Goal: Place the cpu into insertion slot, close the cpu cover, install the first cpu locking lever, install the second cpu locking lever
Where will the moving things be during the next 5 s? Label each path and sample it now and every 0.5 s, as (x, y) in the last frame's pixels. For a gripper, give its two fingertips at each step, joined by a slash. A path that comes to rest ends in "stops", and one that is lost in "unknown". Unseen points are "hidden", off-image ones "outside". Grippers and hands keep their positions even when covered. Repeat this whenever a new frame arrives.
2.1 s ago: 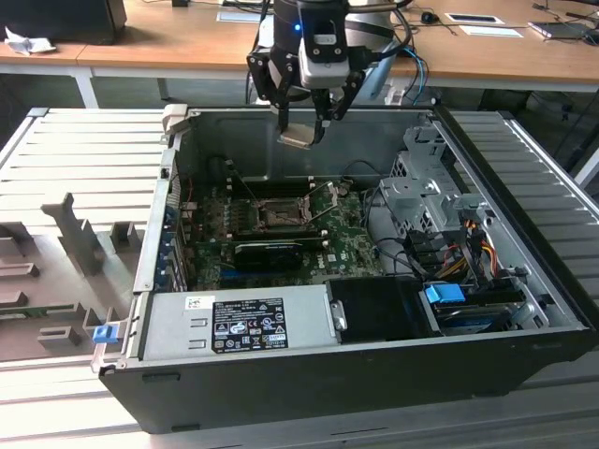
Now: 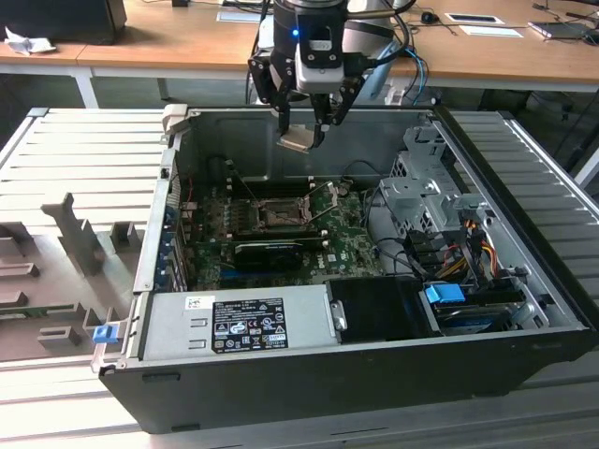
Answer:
gripper: (317, 150)/(287, 141) (317, 151)/(287, 142) (317, 154)/(288, 143) (317, 155)/(289, 144) (317, 157)/(290, 144) (317, 158)/(291, 145) (317, 160)/(293, 145) (317, 161)/(294, 145) stops

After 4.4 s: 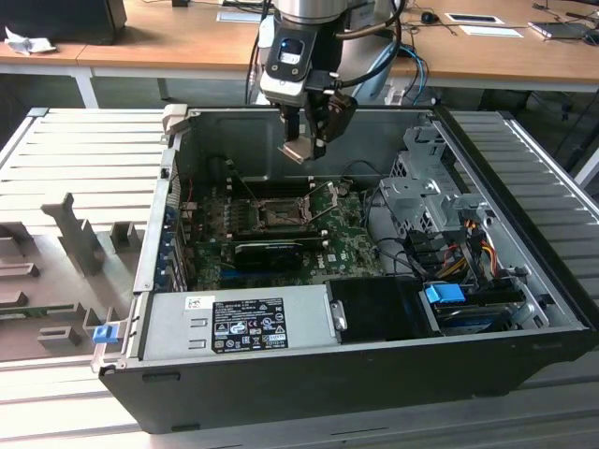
square silver CPU: (299, 149) (299, 149) (299, 150) (299, 152) (299, 153) (299, 154) (299, 155) (299, 157) stops
gripper: (317, 164)/(294, 148) (317, 165)/(295, 149) (317, 166)/(296, 150) (316, 168)/(296, 152) (316, 170)/(297, 153) (314, 171)/(297, 153) (314, 172)/(298, 154) (313, 174)/(300, 155) (313, 177)/(301, 158) stops

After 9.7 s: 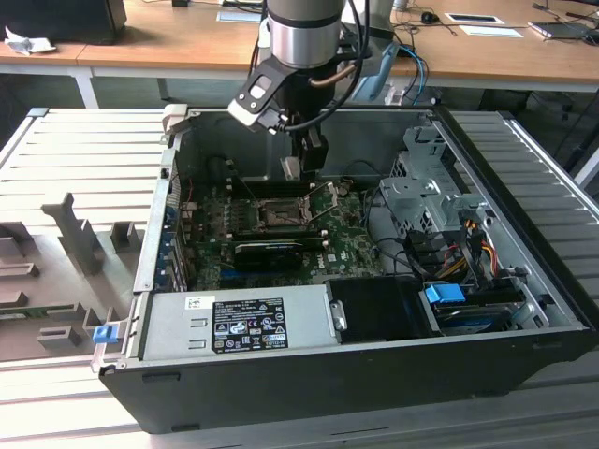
square silver CPU: (297, 168) (296, 169) (296, 170) (296, 170) (294, 174) (292, 178) (290, 182) (289, 186) (286, 191) (283, 196) (280, 202)
gripper: (308, 186)/(300, 165) (308, 187)/(300, 165) (308, 187)/(300, 166) (307, 188)/(300, 166) (309, 190)/(301, 168) (307, 192)/(300, 170) (305, 197)/(300, 175) (301, 203)/(297, 182) (286, 209)/(283, 188) (285, 214)/(282, 193) (283, 224)/(280, 203)

